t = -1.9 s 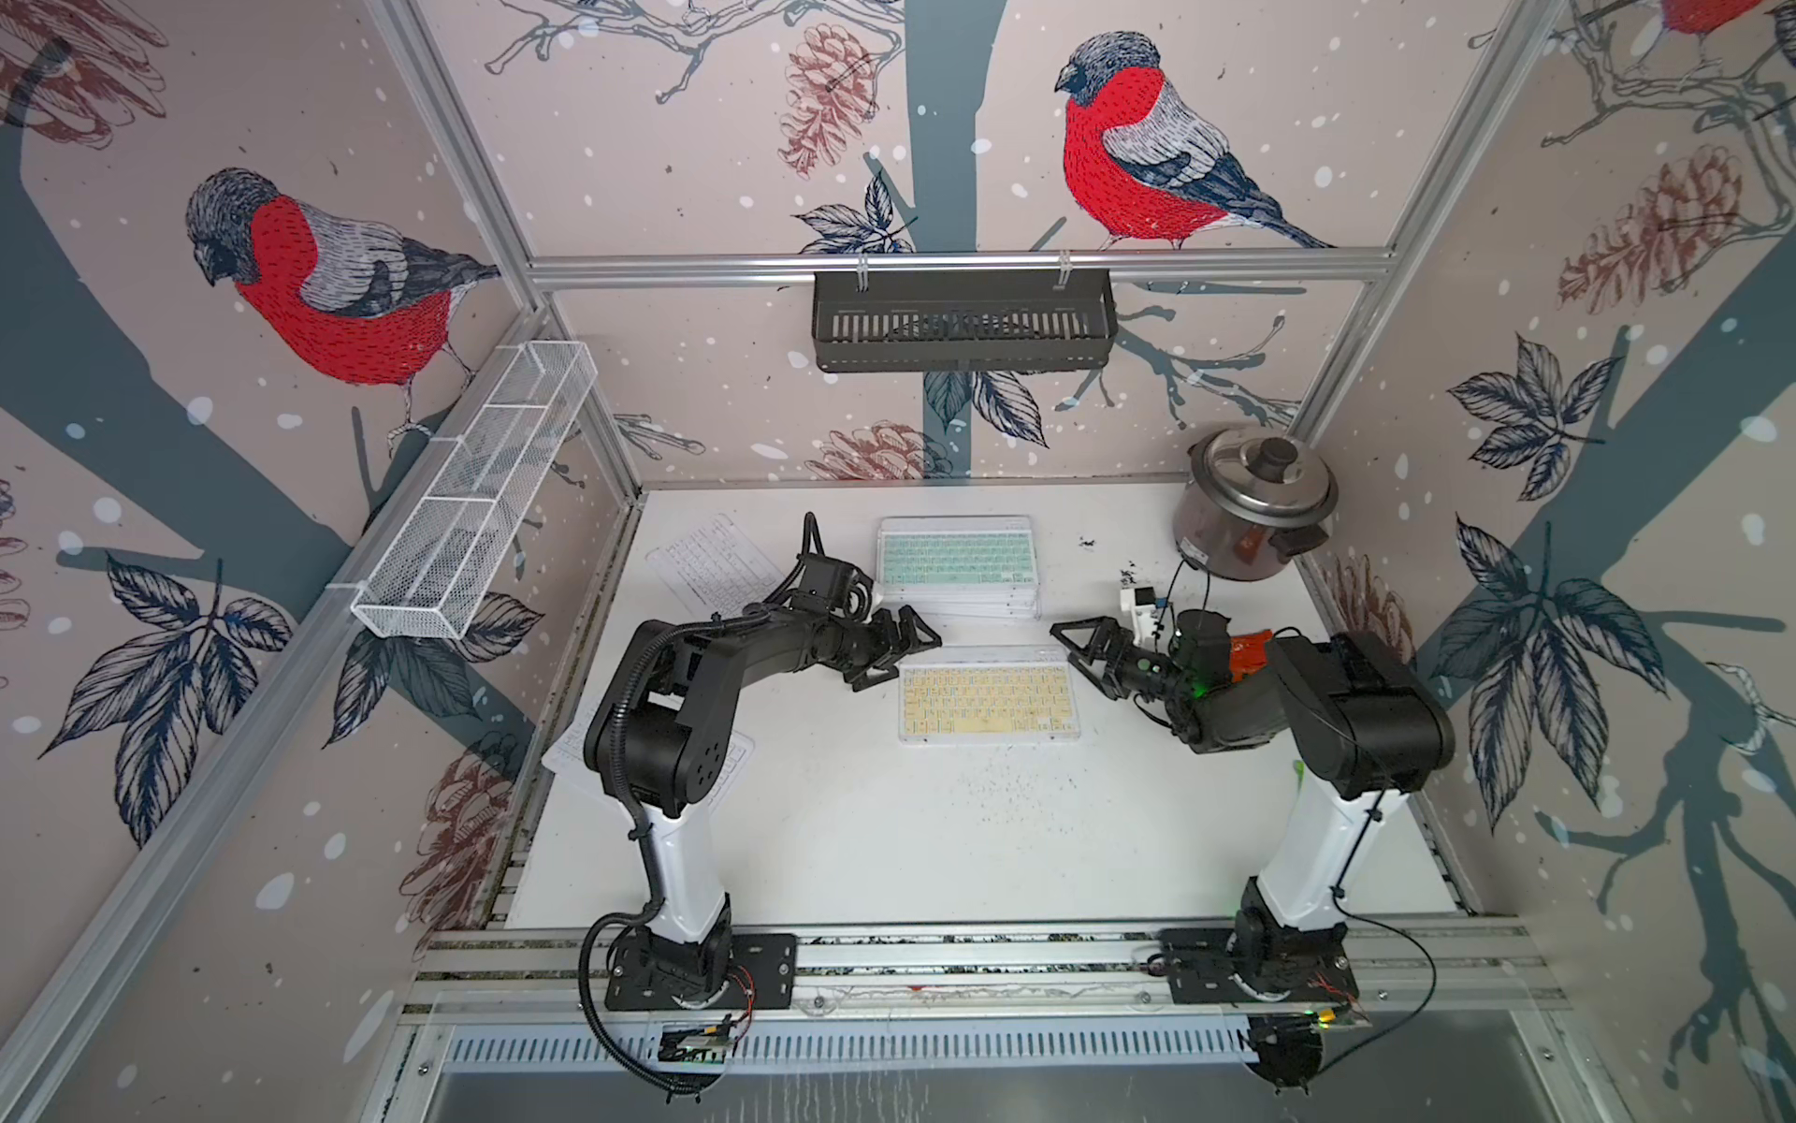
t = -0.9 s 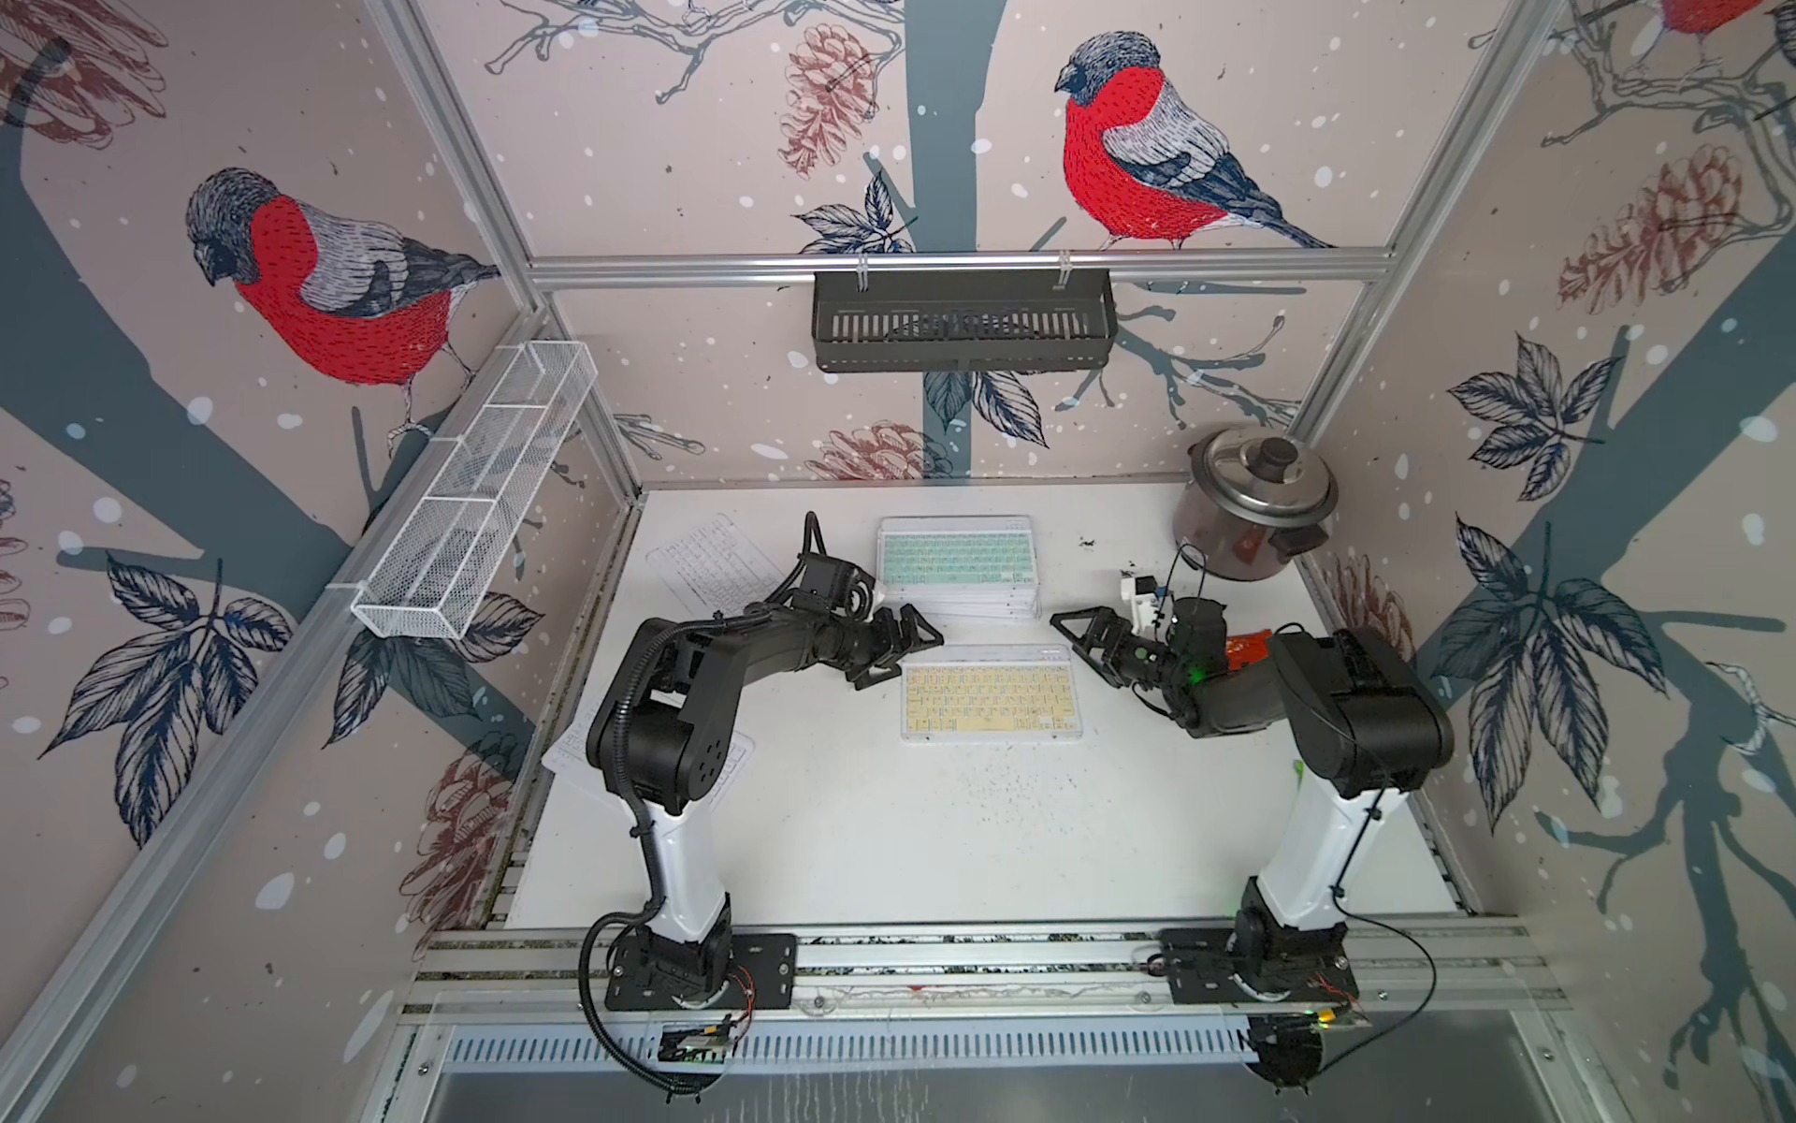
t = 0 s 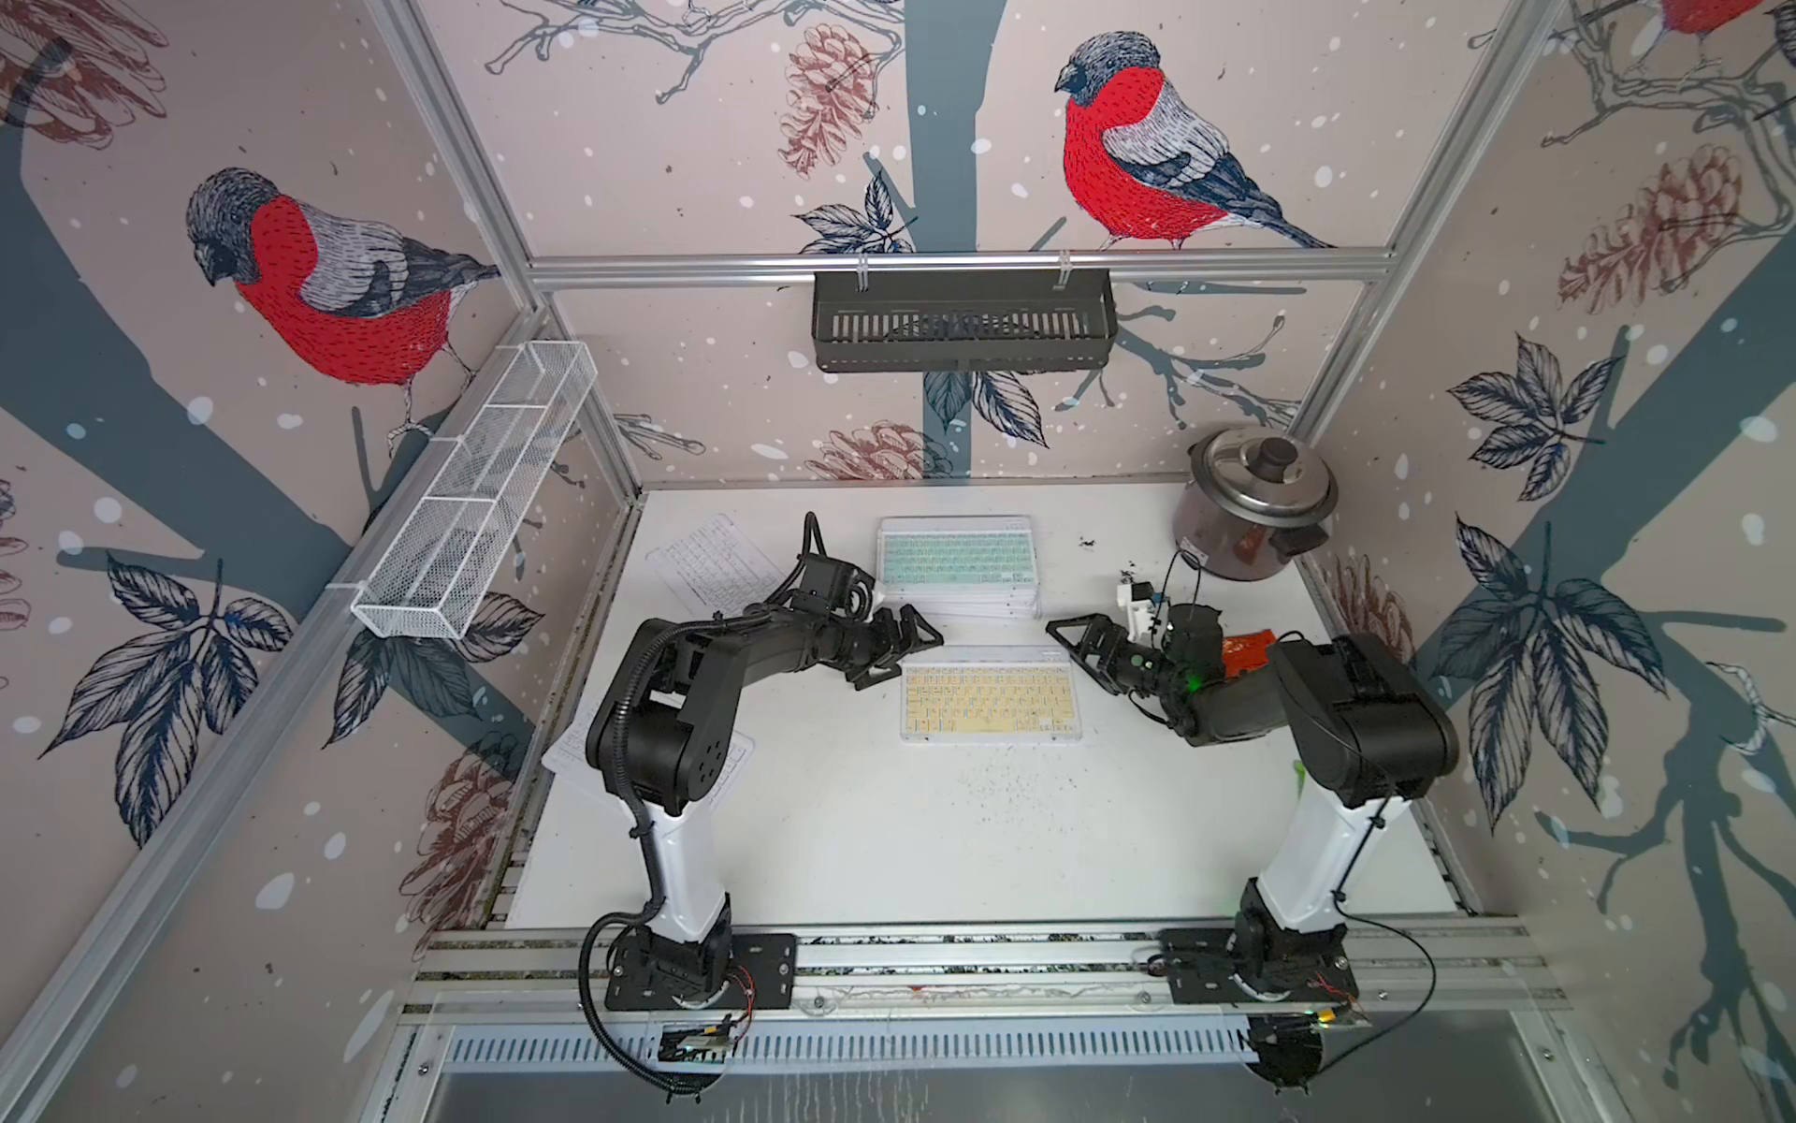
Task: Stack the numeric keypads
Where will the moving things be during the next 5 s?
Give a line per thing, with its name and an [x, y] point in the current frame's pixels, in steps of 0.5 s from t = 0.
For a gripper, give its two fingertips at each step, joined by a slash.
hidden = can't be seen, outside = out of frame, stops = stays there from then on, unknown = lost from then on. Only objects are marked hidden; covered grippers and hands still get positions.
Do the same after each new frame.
yellow-keyed keypad: [988, 696] [988, 696] [988, 696] [988, 686] [988, 675] [986, 668] [981, 662] [976, 656] [974, 662] [974, 671] [976, 682]
robot's right gripper: [1050, 632]/[1073, 659] [1046, 630]/[1067, 656] [1038, 625]/[1065, 654] [1034, 607]/[1061, 635] [1028, 585]/[1055, 610] [1019, 565]/[1043, 590] [1014, 548]/[1031, 574] [1016, 530]/[1021, 564] [1025, 526]/[1024, 567] [1021, 550]/[1026, 599] [1020, 585]/[1047, 623]

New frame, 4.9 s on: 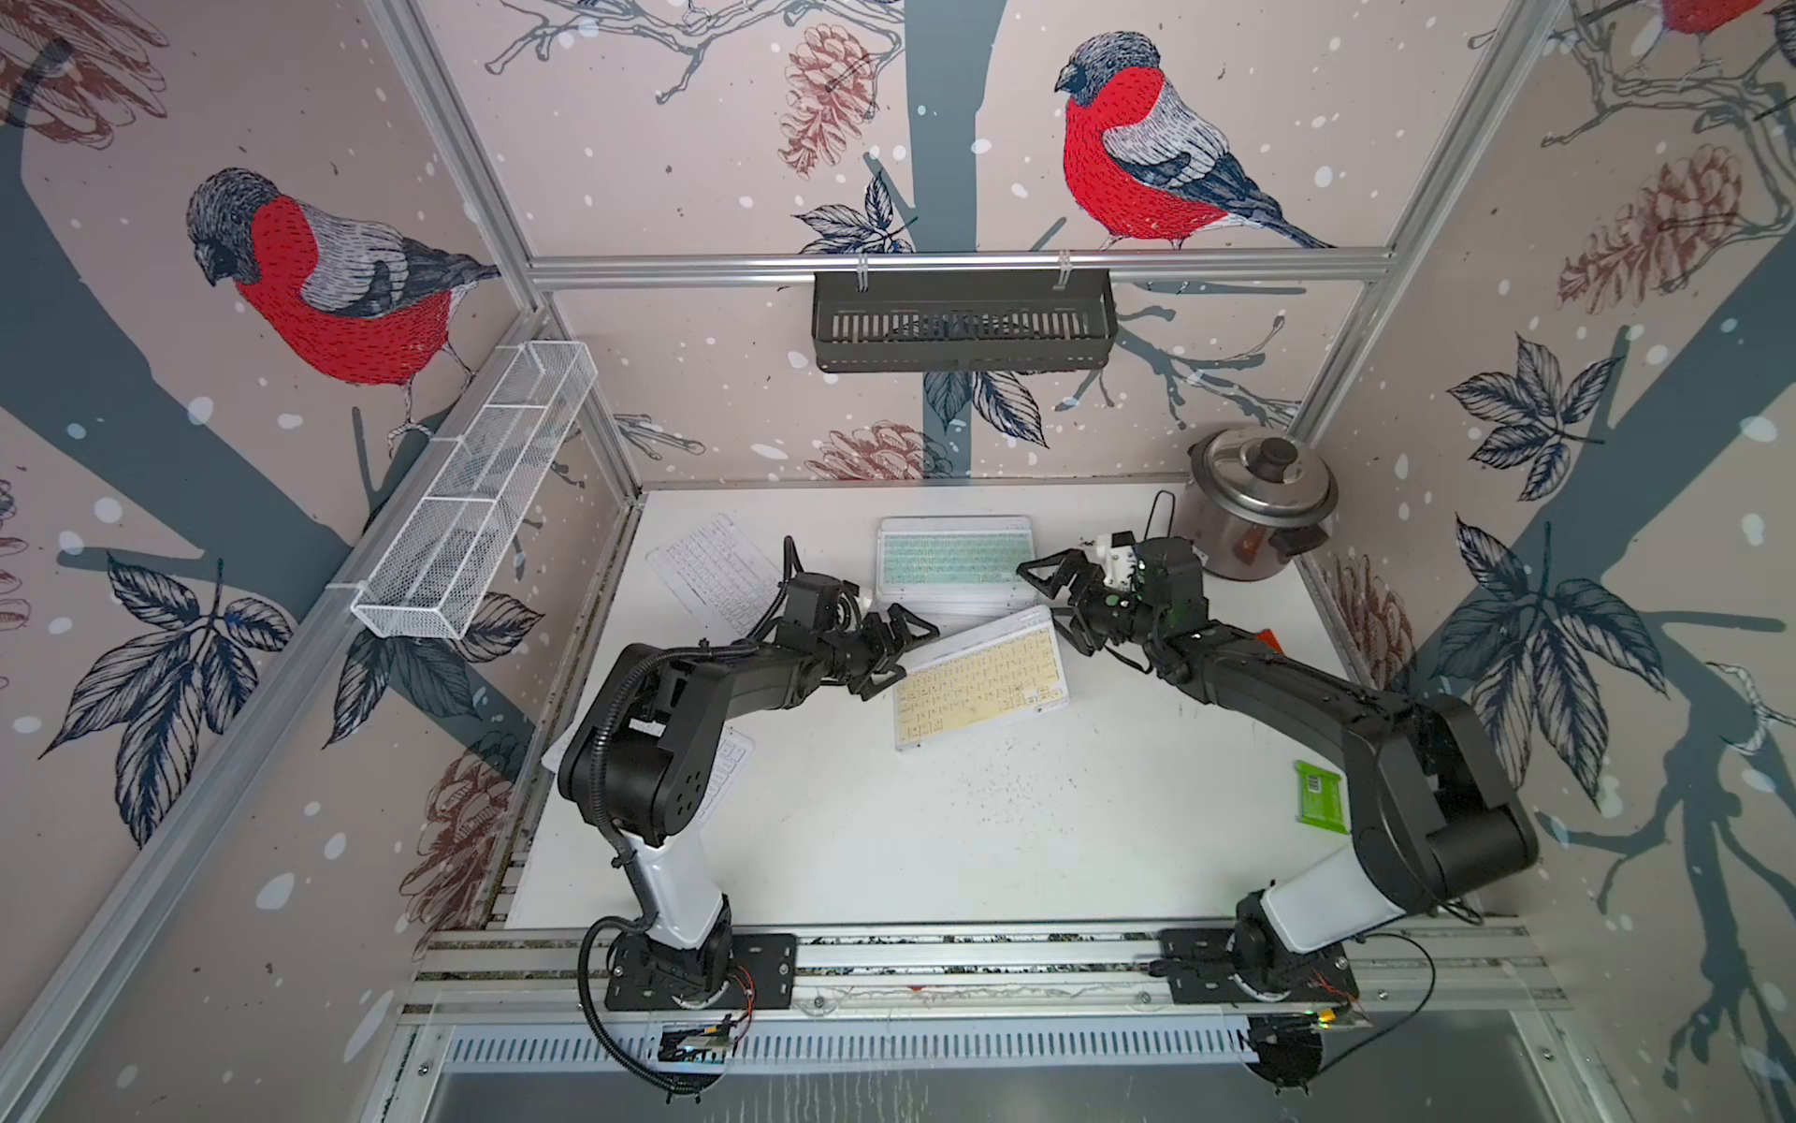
yellow-keyed keypad: [976, 679] [974, 688] [976, 677] [962, 582] [960, 565] stops
robot's left gripper: [906, 669]/[937, 631] [906, 671]/[937, 634] [894, 603]/[926, 570] [857, 552]/[892, 519] [855, 553]/[893, 521] [857, 560]/[895, 527] [860, 568]/[898, 536] [867, 568]/[905, 537] [861, 567]/[901, 537] [783, 605]/[839, 578] [657, 723]/[704, 668]
robot's right gripper: [1021, 567]/[1045, 610] [1028, 617]/[1045, 631] [1035, 608]/[1038, 610] [1023, 515]/[1024, 517] [1021, 491]/[1021, 493] [1023, 497]/[1023, 499] [1021, 504]/[1021, 508] [1022, 499]/[1026, 512] [1026, 490]/[1041, 512] [1018, 494]/[1049, 516] [934, 577]/[982, 573]

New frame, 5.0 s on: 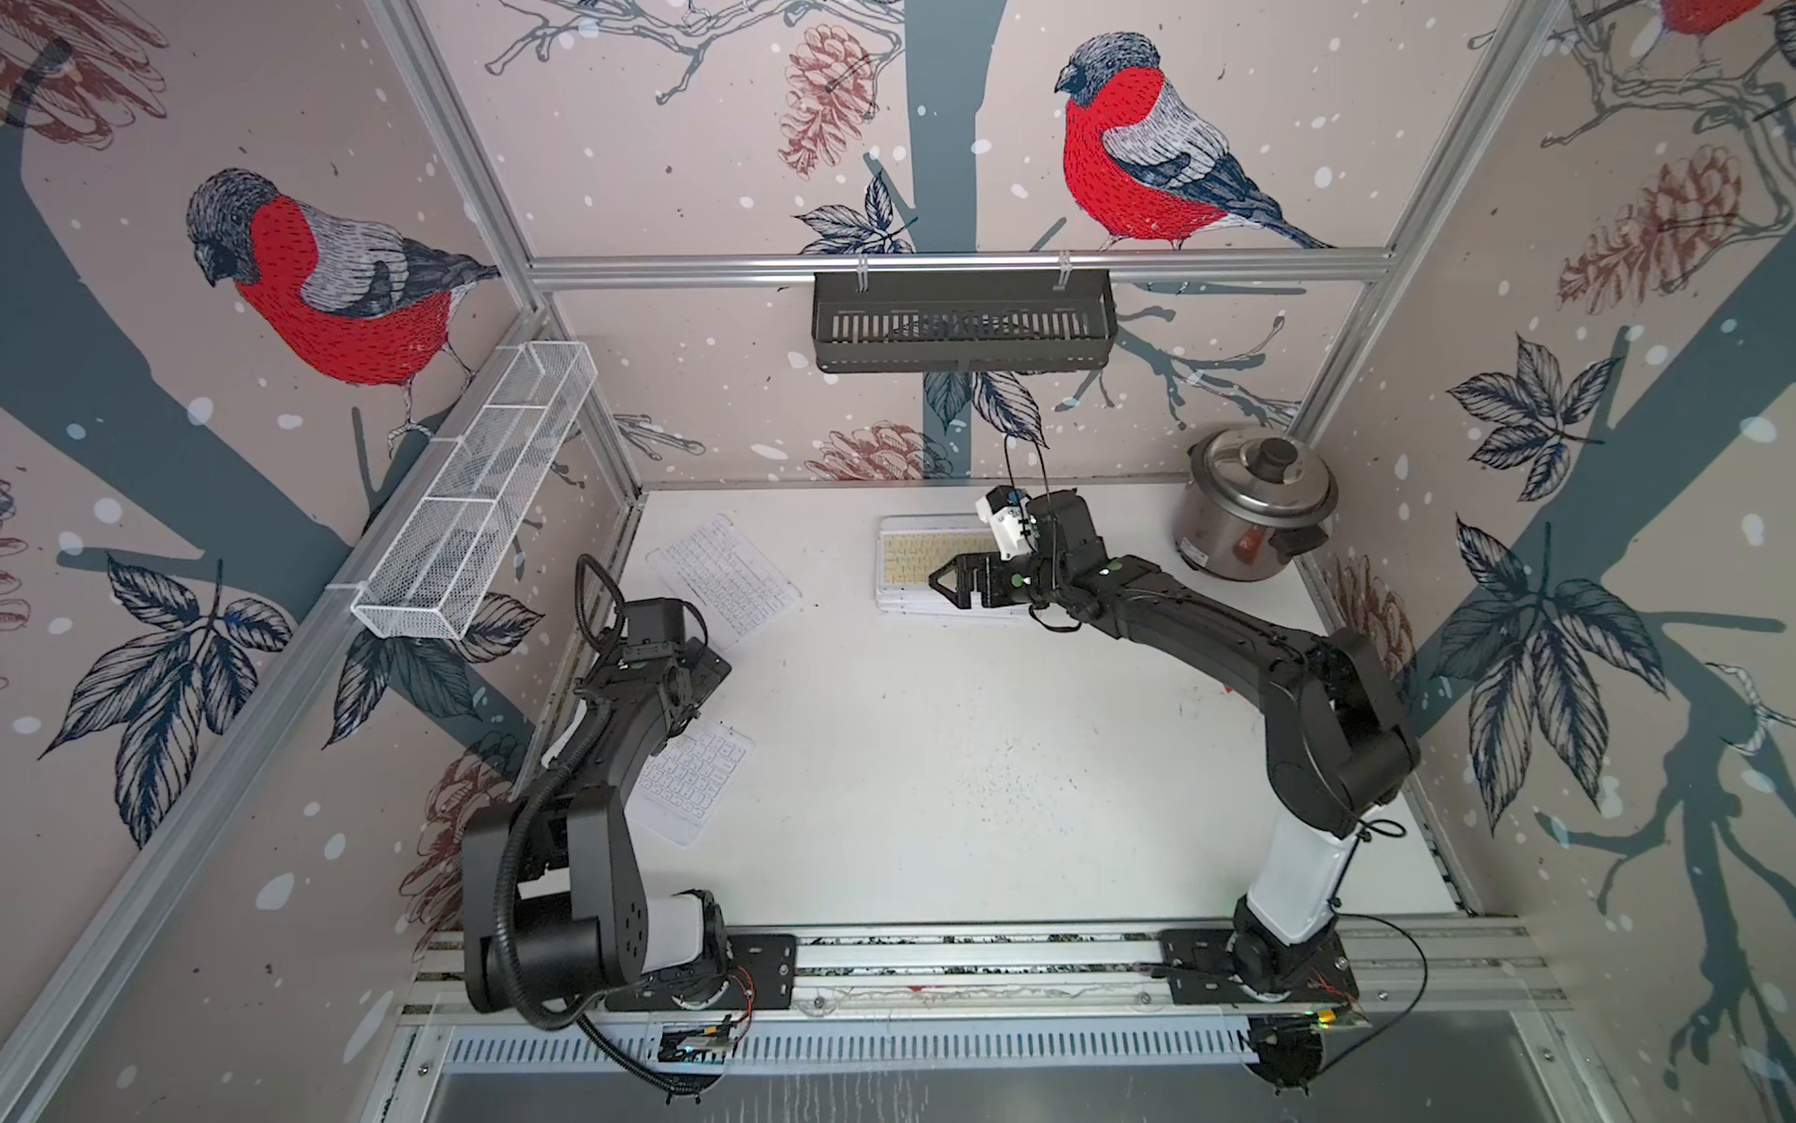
white keypad: [648, 758] [650, 748] [687, 738] [813, 721] [887, 717] [915, 724] [923, 730] [909, 736] stops
robot's left gripper: [657, 722]/[704, 668] [650, 721]/[690, 667] [709, 686]/[752, 640] [811, 683]/[853, 645] [912, 711]/[962, 685] [820, 738]/[874, 706] [854, 737]/[898, 699] [842, 689]/[892, 658] [825, 798]/[872, 756] [845, 812]/[883, 762] [806, 713]/[850, 671]
robot's right gripper: [934, 577]/[982, 573] [955, 578]/[1006, 573] [1008, 567]/[1057, 571] [1016, 577]/[1066, 581] [1007, 606]/[1057, 609] [957, 661]/[1008, 656] [943, 740]/[993, 728] [963, 691]/[1013, 689] [925, 649]/[974, 638] [928, 685]/[976, 672] [967, 701]/[1015, 699]

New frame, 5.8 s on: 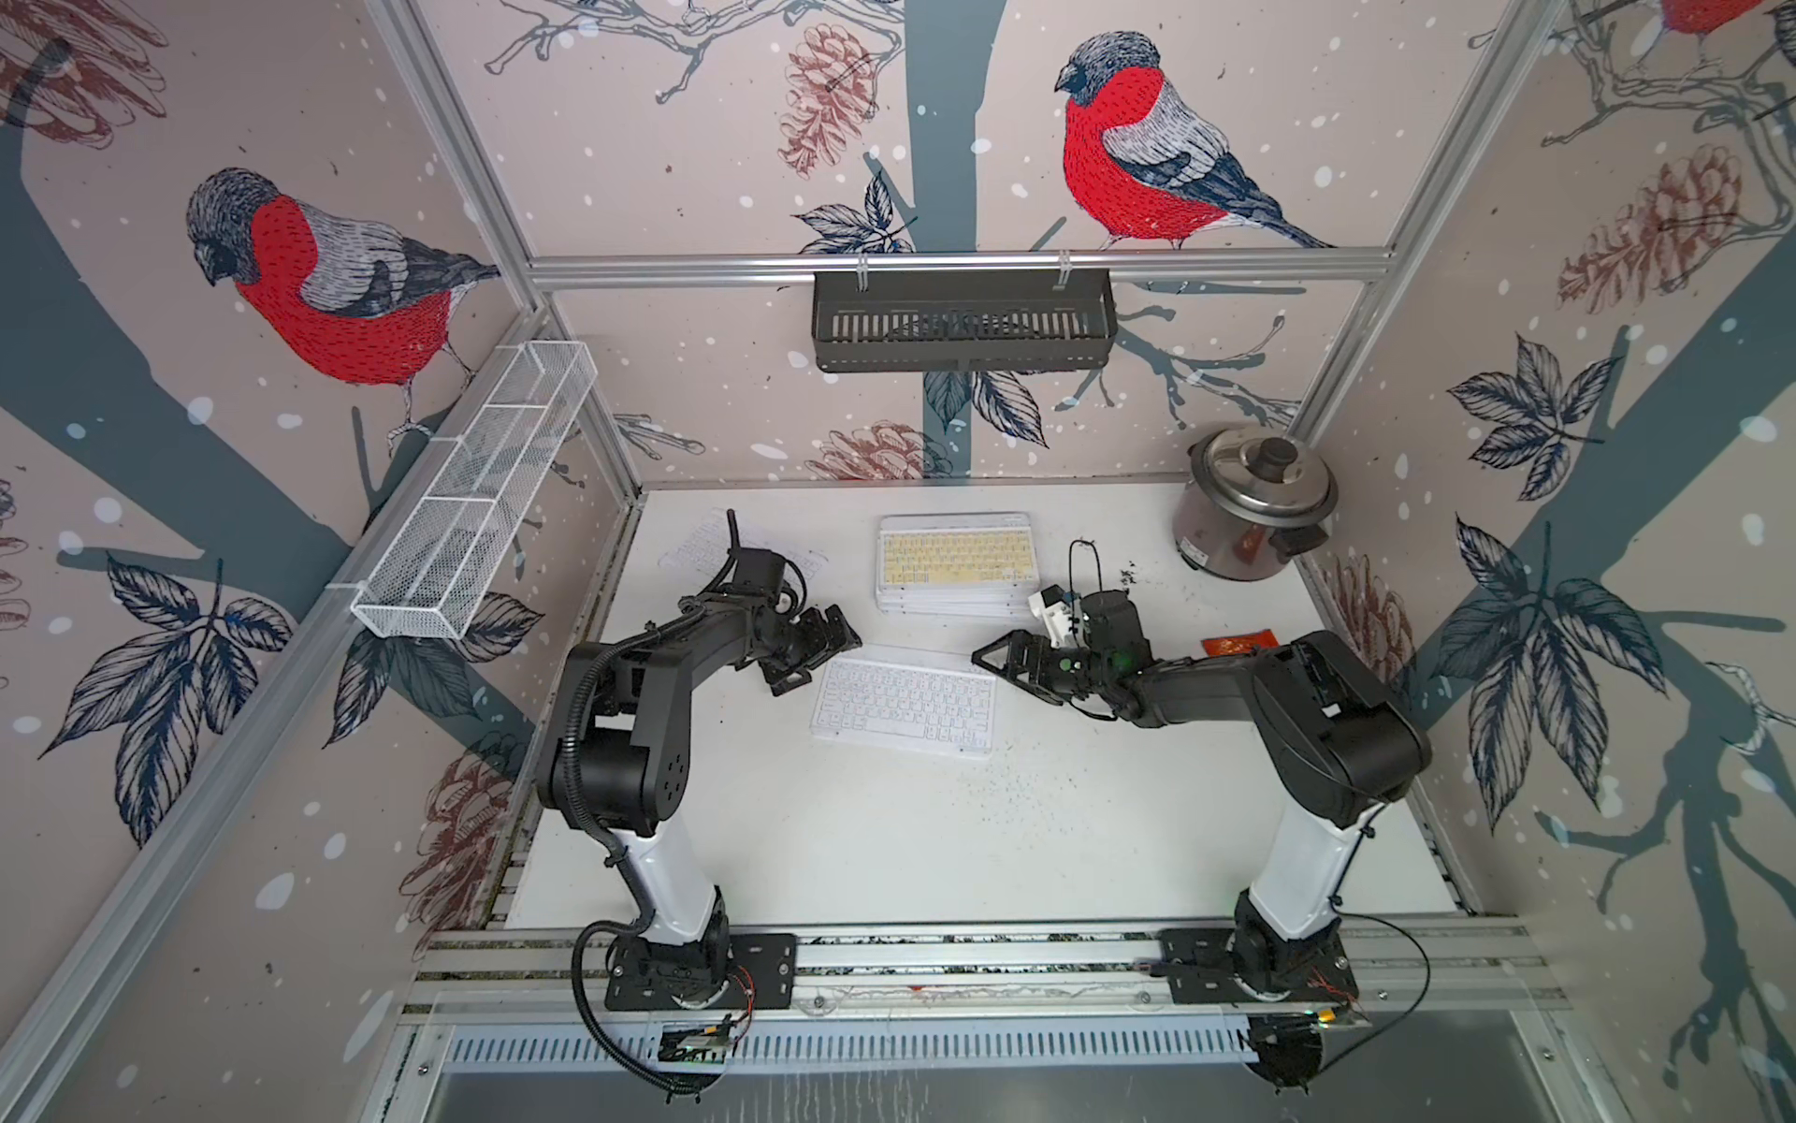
robot's left gripper: [811, 674]/[858, 641] [817, 670]/[863, 637] [822, 667]/[867, 635] [824, 667]/[869, 635] [825, 666]/[869, 634] [829, 665]/[872, 632] [830, 665]/[873, 633] [832, 666]/[876, 634] [832, 666]/[876, 634] [835, 666]/[878, 634] [847, 687]/[884, 644]
robot's right gripper: [976, 657]/[1008, 675] [978, 645]/[1002, 669] [973, 642]/[994, 668] [973, 633]/[995, 658] [975, 626]/[994, 650] [980, 627]/[1001, 651] [977, 625]/[998, 648] [987, 626]/[1010, 651] [979, 626]/[1001, 651] [974, 614]/[997, 639] [964, 582]/[991, 602]

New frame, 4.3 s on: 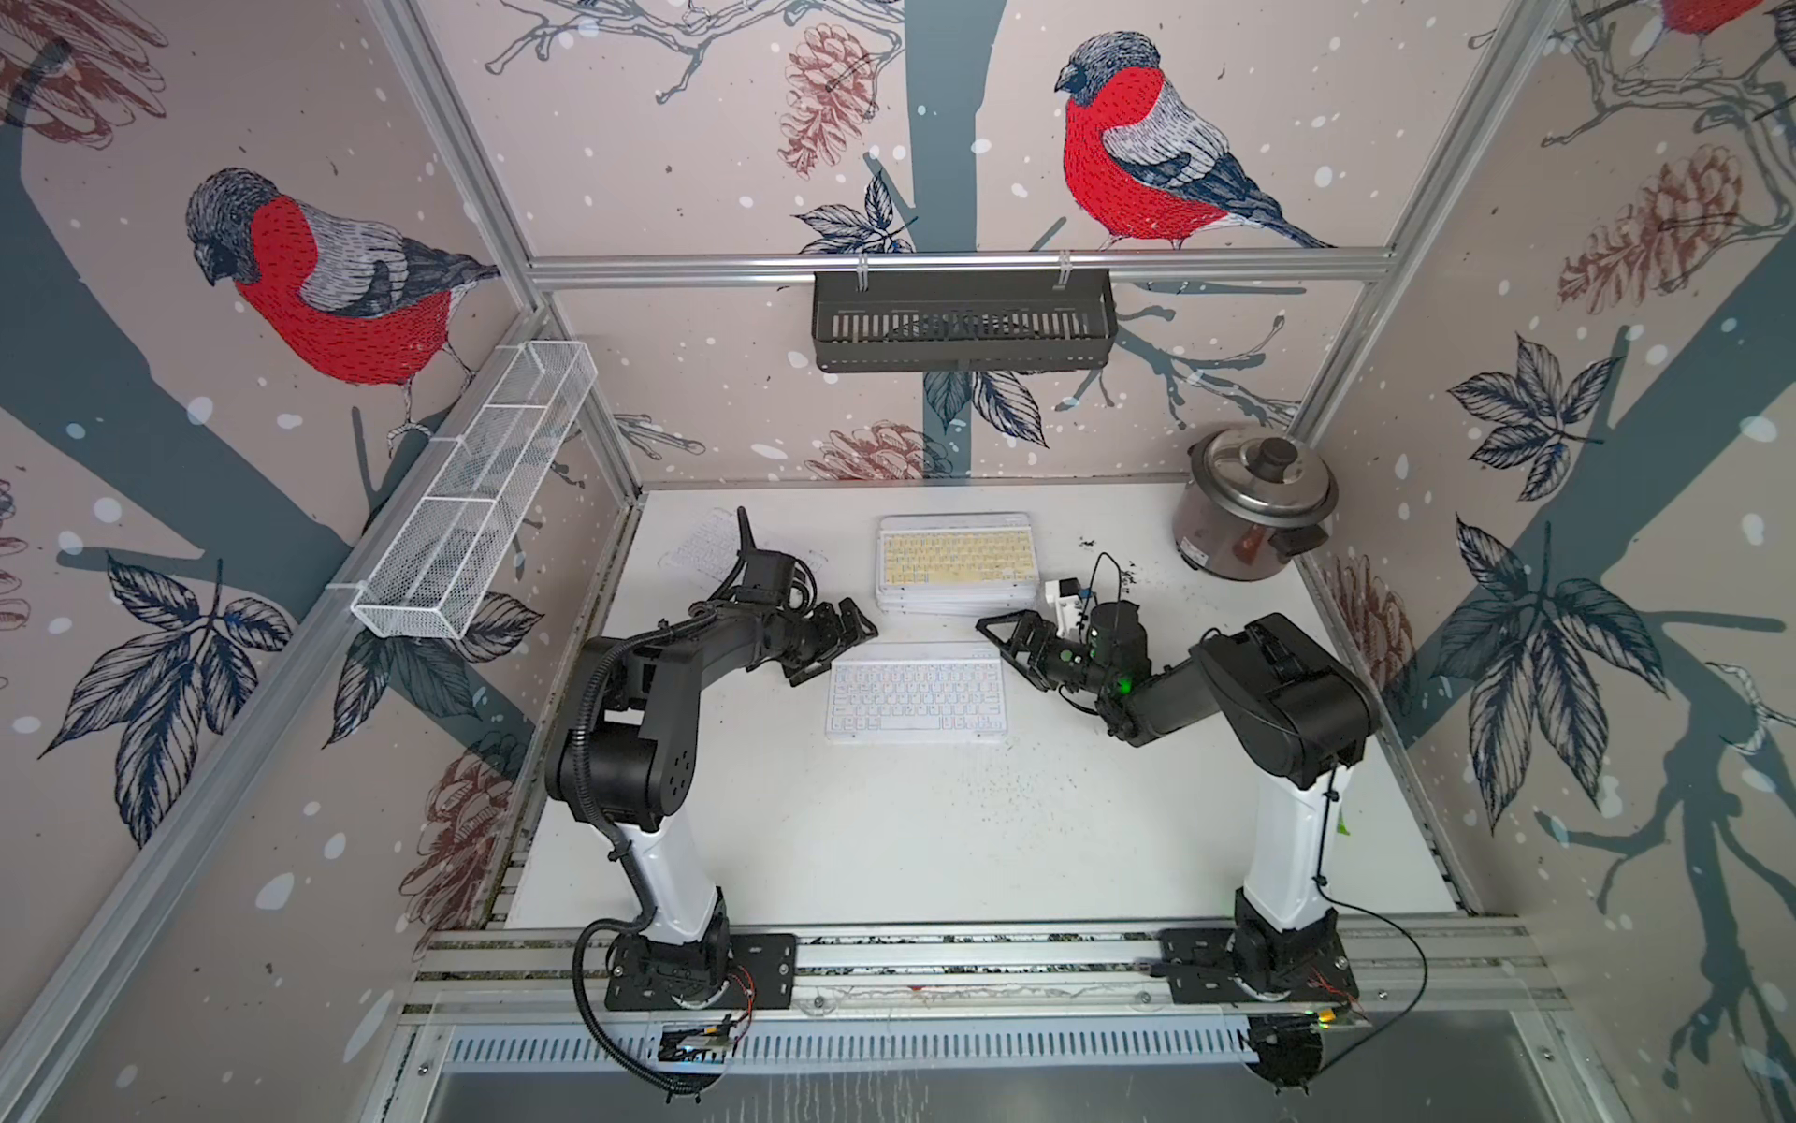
white keypad: [915, 693] [926, 677] [934, 677] [929, 674] [932, 679] [926, 668] [912, 674] [910, 682] [928, 631] [943, 573] [950, 546]
robot's left gripper: [834, 665]/[877, 634] [840, 671]/[880, 635] [850, 691]/[885, 644] [846, 698]/[880, 650] [849, 694]/[881, 647] [863, 676]/[892, 631] [870, 667]/[897, 623] [872, 670]/[899, 626] [833, 566]/[866, 528] [841, 554]/[877, 519] [861, 549]/[897, 516]
robot's right gripper: [978, 624]/[998, 650] [969, 593]/[995, 614] [960, 567]/[985, 588] [965, 555]/[976, 584] [981, 555]/[988, 593] [976, 568]/[971, 613] [970, 573]/[974, 623] [970, 636]/[982, 650] [989, 577]/[992, 578] [1000, 519]/[1002, 521] [1009, 497]/[1010, 499]

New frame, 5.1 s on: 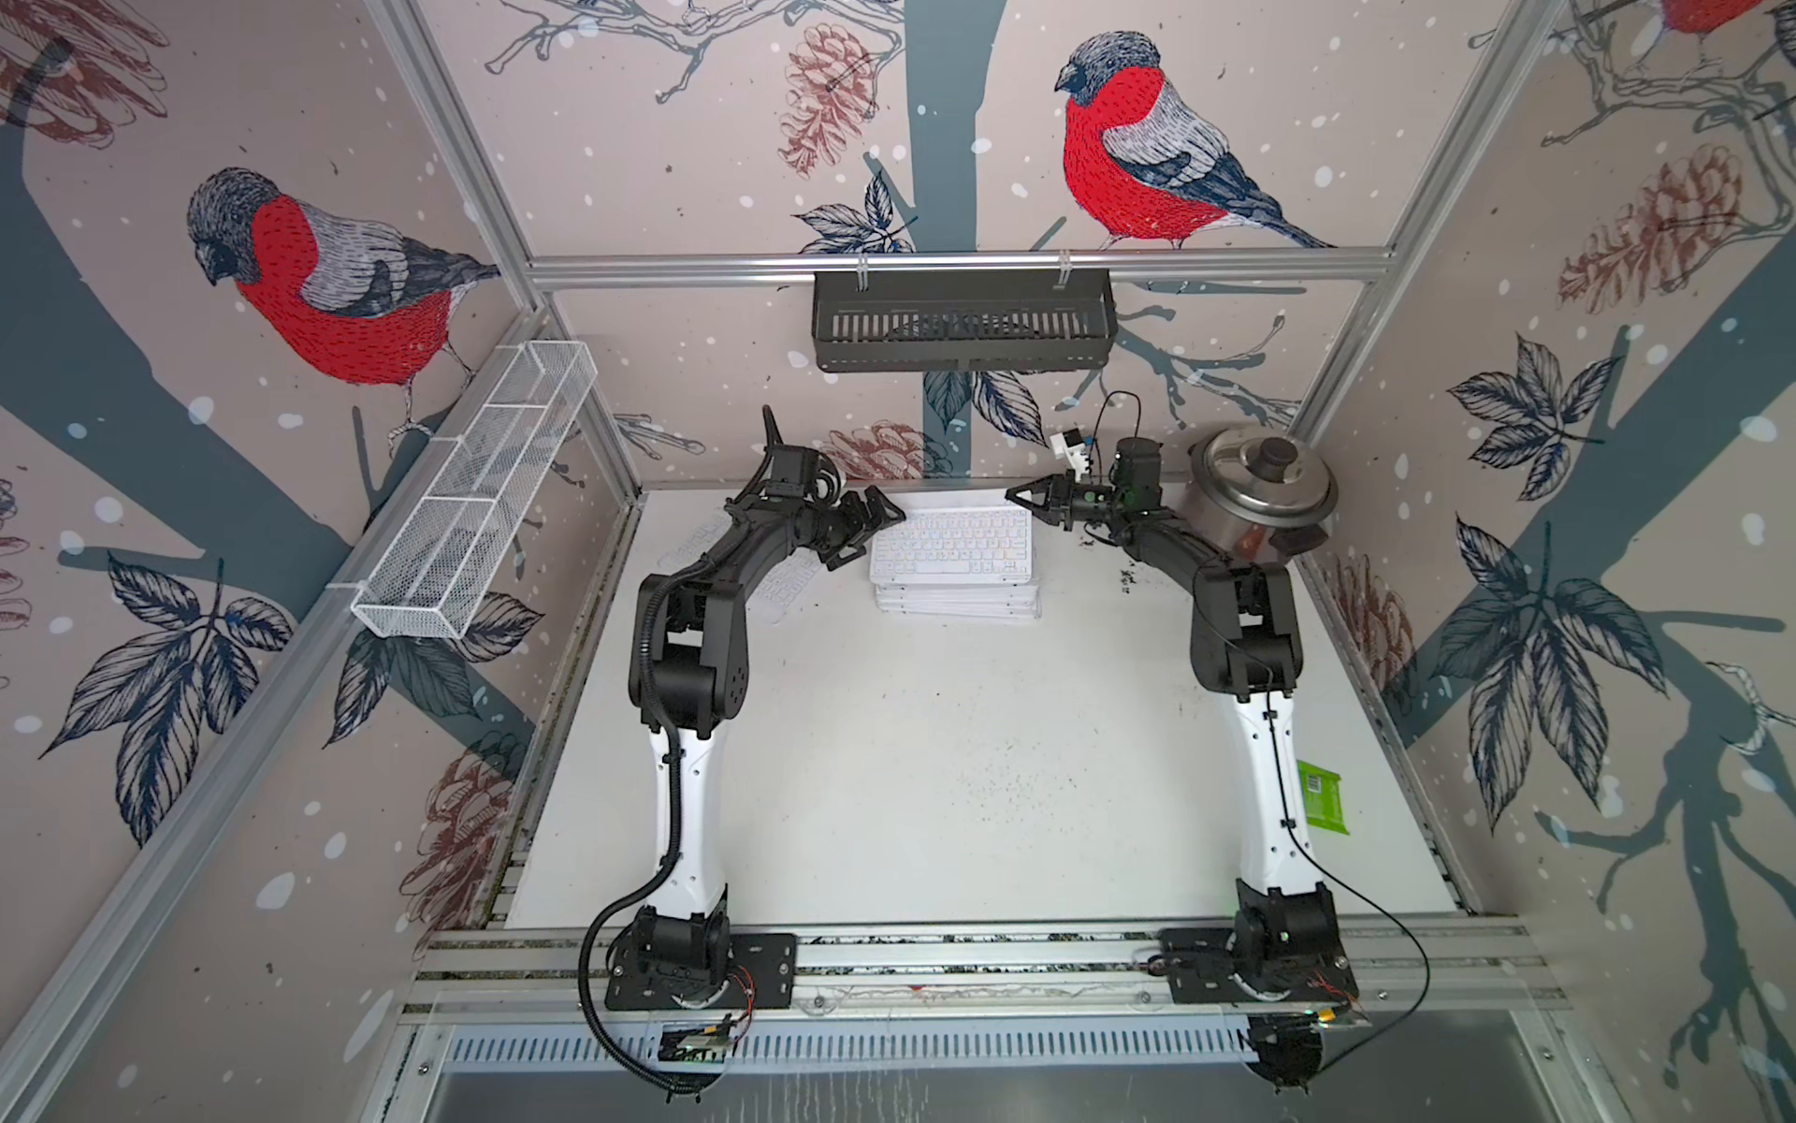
white keypad: [744, 561] [744, 561] [744, 561] [744, 561] [744, 561] [744, 561] [743, 565] [743, 577] [778, 640] [781, 656] [779, 664]
robot's left gripper: [866, 546]/[903, 515] [873, 558]/[910, 527] [872, 563]/[910, 531] [832, 558]/[876, 528] [859, 560]/[901, 531] [865, 563]/[907, 534] [788, 553]/[838, 529] [750, 575]/[803, 559] [781, 636]/[832, 614] [749, 737]/[785, 684] [740, 713]/[762, 658]
robot's right gripper: [1008, 493]/[1008, 495] [1008, 501]/[1012, 509] [1007, 489]/[1025, 507] [999, 492]/[1026, 506] [981, 505]/[1020, 511] [980, 513]/[1026, 511] [1002, 490]/[1051, 490] [1013, 522]/[1065, 522] [989, 550]/[1042, 546] [803, 652]/[851, 613] [812, 706]/[858, 672]

